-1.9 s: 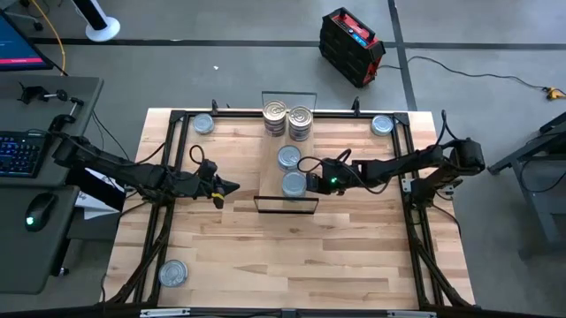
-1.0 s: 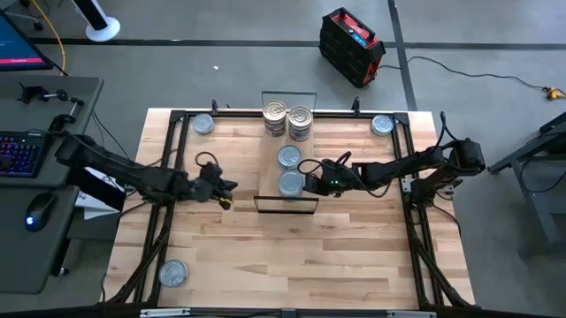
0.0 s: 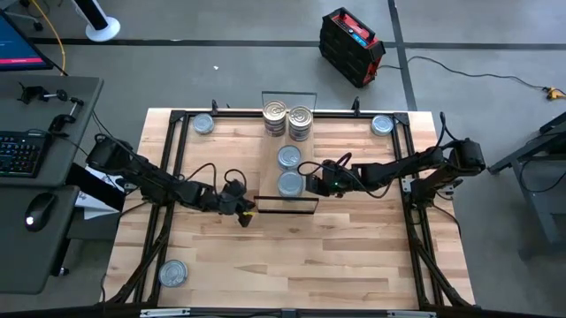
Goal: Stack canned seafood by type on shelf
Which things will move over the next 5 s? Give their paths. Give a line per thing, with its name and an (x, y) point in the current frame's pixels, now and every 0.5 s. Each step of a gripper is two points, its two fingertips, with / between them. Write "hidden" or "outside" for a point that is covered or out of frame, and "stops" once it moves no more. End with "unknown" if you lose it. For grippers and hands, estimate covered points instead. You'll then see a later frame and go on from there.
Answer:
short silver can: (203, 124) (203, 124) (203, 124) (203, 124) hidden hidden hidden (234, 195) (241, 255) (267, 258) (274, 255)
robot's left gripper: (256, 206)/(256, 206) (259, 205)/(259, 205) (256, 206)/(256, 206) (228, 147)/(228, 147) (205, 125)/(205, 125) (201, 127)/(201, 127) (208, 141)/(208, 141) (213, 191)/(213, 191) (234, 268)/(234, 268) (272, 267)/(272, 267) (278, 281)/(278, 281)
robot's right gripper: (305, 189)/(305, 189) (301, 191)/(301, 191) (302, 190)/(302, 190) (324, 178)/(324, 178) (328, 183)/(328, 183) (329, 202)/(329, 202) (336, 218)/(336, 218) (346, 240)/(346, 240) (337, 269)/(337, 269) (315, 291)/(315, 291) (314, 290)/(314, 290)

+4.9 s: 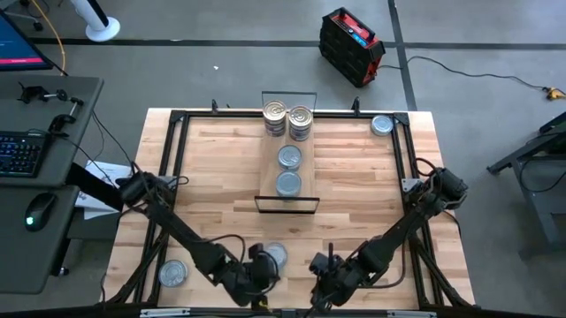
short silver can: (274, 255) (274, 255) (274, 255) (274, 255) (274, 255) (274, 255) (275, 255) (274, 254) (274, 252) (272, 249) (268, 240)
robot's left gripper: (280, 279)/(280, 279) (265, 274)/(265, 274) (279, 296)/(279, 296) (291, 282)/(291, 282) (245, 284)/(245, 284) (262, 264)/(262, 264) (268, 264)/(268, 264) (269, 259)/(269, 259) (271, 254)/(271, 254) (269, 259)/(269, 259) (269, 265)/(269, 265)
robot's right gripper: (312, 292)/(312, 292) (329, 291)/(329, 291) (323, 304)/(323, 304) (325, 307)/(325, 307) (323, 304)/(323, 304) (323, 288)/(323, 288) (308, 268)/(308, 268) (295, 249)/(295, 249) (290, 248)/(290, 248) (284, 254)/(284, 254) (283, 262)/(283, 262)

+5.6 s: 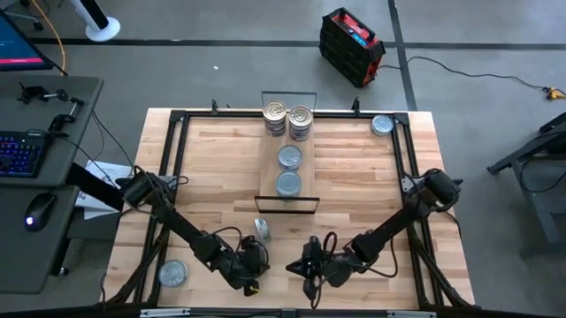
robot's left gripper: (269, 269)/(269, 269) (269, 271)/(269, 271) (274, 275)/(274, 275) (272, 272)/(272, 272) (251, 247)/(251, 247) (262, 237)/(262, 237) (278, 239)/(278, 239) (249, 252)/(249, 252) (266, 235)/(266, 235) (278, 232)/(278, 232) (255, 234)/(255, 234)
robot's right gripper: (285, 268)/(285, 268) (287, 269)/(287, 269) (291, 277)/(291, 277) (296, 283)/(296, 283) (301, 285)/(301, 285) (304, 285)/(304, 285) (305, 287)/(305, 287) (306, 289)/(306, 289) (305, 288)/(305, 288) (306, 288)/(306, 288) (292, 281)/(292, 281)

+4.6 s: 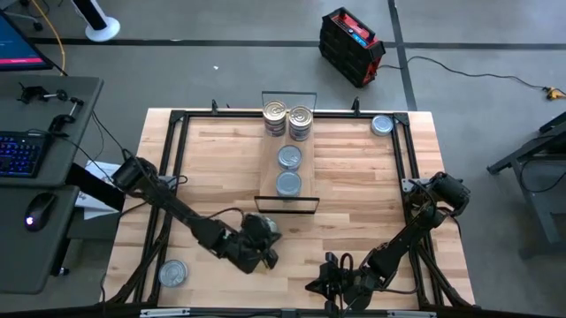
short silver can: (267, 227) (267, 227) (267, 227) (267, 227) hidden hidden hidden hidden hidden (351, 217) (322, 184)
robot's left gripper: (281, 235)/(281, 235) (246, 230)/(246, 230) (226, 232)/(226, 232) (217, 221)/(217, 221) (217, 223)/(217, 223) (216, 223)/(216, 223) (215, 227)/(215, 227) (213, 230)/(213, 230) (213, 229)/(213, 229) (214, 228)/(214, 228) (216, 224)/(216, 224)
robot's right gripper: (306, 289)/(306, 289) (289, 270)/(289, 270) (279, 250)/(281, 246) (269, 240)/(274, 230) (264, 227)/(270, 218) (266, 226)/(272, 217) (266, 231)/(272, 222) (264, 236)/(268, 230) (321, 269)/(325, 263) (354, 220)/(360, 218) (323, 189)/(327, 189)

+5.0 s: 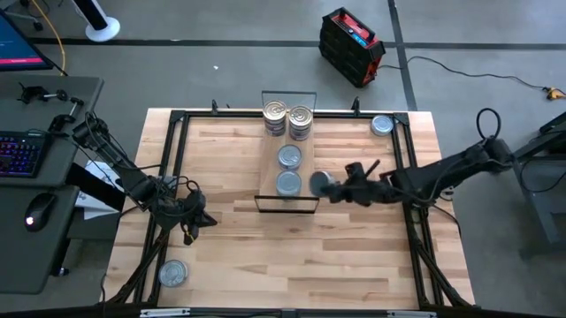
short silver can: (322, 184) (311, 174) (296, 176) (287, 179) stops
robot's left gripper: (216, 224)/(216, 224) (216, 224)/(216, 224) (216, 224)/(216, 224) (216, 224)/(216, 224) (216, 224)/(216, 224) (216, 224)/(216, 224) (216, 224)/(216, 224) (216, 224)/(216, 224) (216, 224)/(216, 224) (217, 227)/(217, 227) (179, 259)/(179, 259)
robot's right gripper: (323, 189)/(327, 189) (312, 172)/(316, 171) (300, 181)/(303, 179) (289, 180)/(292, 179) (288, 181)/(291, 181) (288, 179)/(293, 179) (291, 180)/(297, 180) (293, 177)/(300, 177) (292, 175)/(300, 176) (297, 175)/(302, 173) (320, 231)/(320, 231)

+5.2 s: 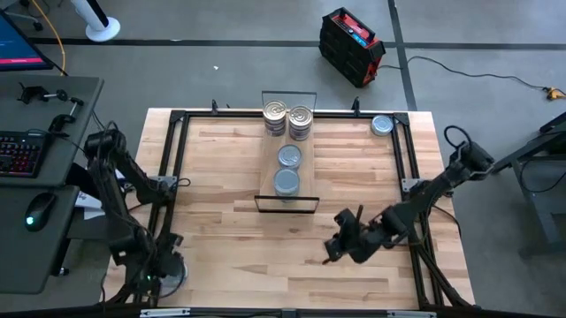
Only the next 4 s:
short silver pull-tab can: (173, 273) hidden hidden hidden (258, 258) (277, 255) stops
robot's left gripper: (175, 270)/(175, 270) (183, 271)/(183, 271) (173, 274)/(173, 274) (196, 288)/(196, 288) (262, 246)/(262, 246) (280, 263)/(280, 263) (262, 262)/(262, 262) (266, 261)/(266, 261) (268, 259)/(268, 259)
robot's right gripper: (324, 243)/(324, 243) (332, 250)/(332, 250) (340, 262)/(340, 262) (349, 274)/(349, 274) (351, 272)/(351, 272) (316, 273)/(316, 273) (299, 252)/(299, 252) (294, 248)/(294, 248) (287, 250)/(287, 250)

